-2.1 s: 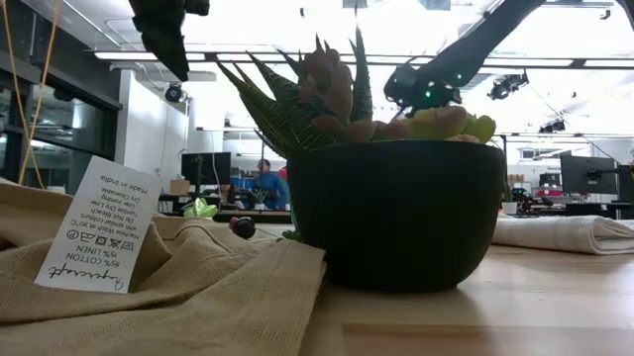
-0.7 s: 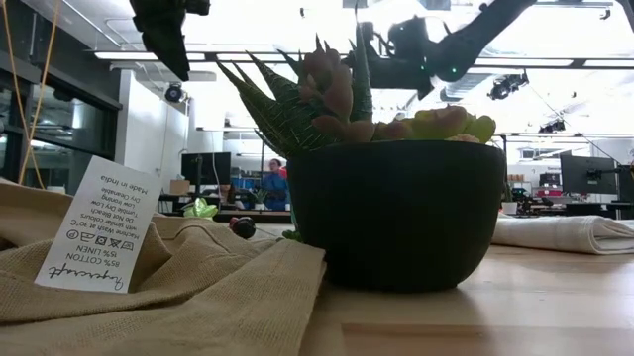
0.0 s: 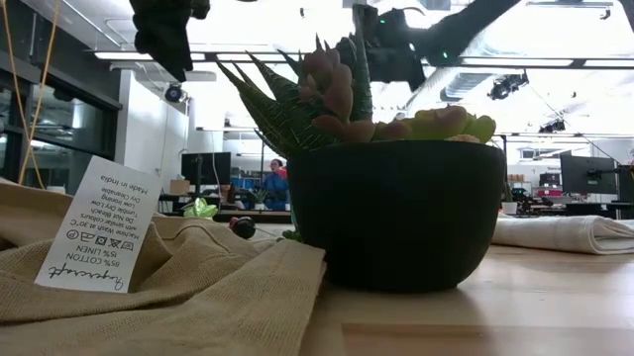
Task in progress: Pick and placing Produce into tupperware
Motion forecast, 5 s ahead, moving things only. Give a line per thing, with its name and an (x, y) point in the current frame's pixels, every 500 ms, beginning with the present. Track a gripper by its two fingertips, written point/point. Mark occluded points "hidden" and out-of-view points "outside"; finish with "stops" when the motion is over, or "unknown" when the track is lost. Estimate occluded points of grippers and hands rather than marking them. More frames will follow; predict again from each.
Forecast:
robot's right gripper: (313, 57)/(312, 61) (333, 89)/(333, 91) (341, 111)/(342, 113) (345, 147)/(345, 148) (341, 166)/(341, 167) (339, 168)/(340, 171) (338, 168)/(340, 171) (340, 98)/(341, 102) (368, 59)/(368, 66) (444, 98)/(445, 106) (544, 54)/(544, 71)

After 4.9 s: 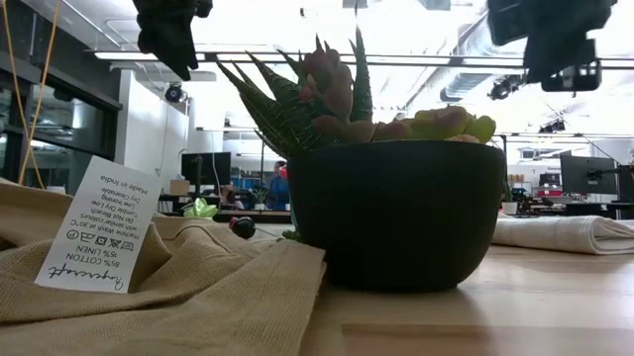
robot's left gripper: (188, 80)/(194, 69) (186, 80)/(194, 68) (179, 81)/(185, 68) (166, 84)/(170, 72) stops
robot's right gripper: (530, 68)/(532, 81) outside/(586, 98) outside/(573, 141) (537, 51)/(522, 82) (584, 57)/outside (574, 53)/outside (582, 64)/outside outside outside outside outside

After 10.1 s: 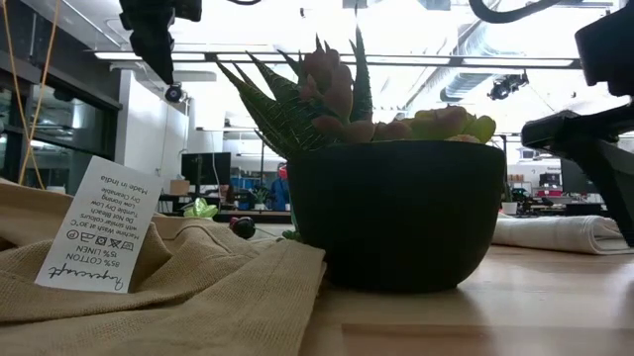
green leafy vegetable: hidden hidden hidden hidden (632, 235) (590, 120) (484, 31) (378, 3) hidden hidden hidden
robot's right gripper: outside outside/(623, 238) outside/(630, 239) outside outside outside/(603, 179) outside/(450, 12) (357, 45)/(353, 60) (331, 127)/(334, 133) (322, 162)/(326, 164) (331, 173)/(340, 177)

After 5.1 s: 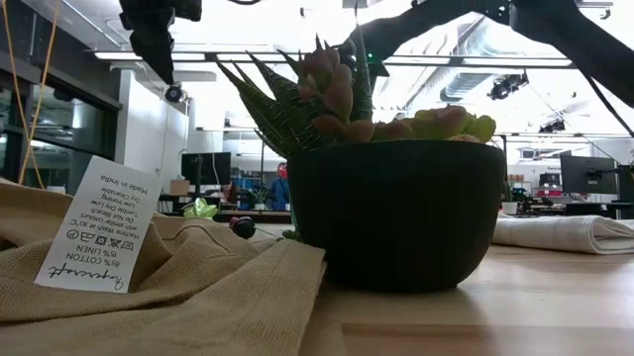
robot's right gripper: (332, 174)/(341, 177) (332, 175)/(342, 179) (333, 175)/(343, 179) (333, 173)/(344, 177) (344, 121)/(356, 128) (350, 94)/(362, 103) (363, 10)/(375, 31) (414, 28)/(422, 47) (465, 36)/(478, 73) (487, 27)/(499, 56) (551, 28)/(545, 57)

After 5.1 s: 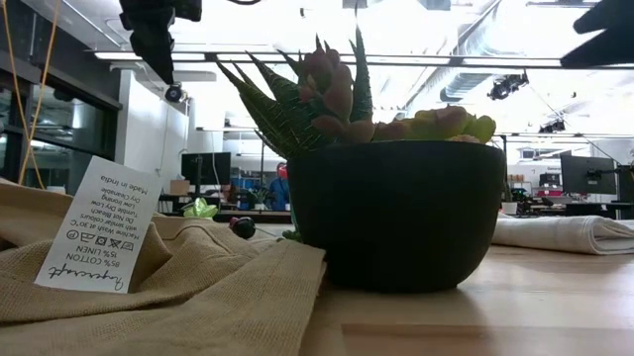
robot's right gripper: (571, 31)/(559, 64) (581, 91)/(558, 117) (554, 138)/(533, 148) (537, 178)/(519, 183) (509, 199)/(494, 203) (494, 227)/(483, 226) (472, 237)/(467, 233) (470, 241)/(465, 237) (452, 249)/(450, 243) (456, 253)/(454, 247) (459, 256)/(457, 250)

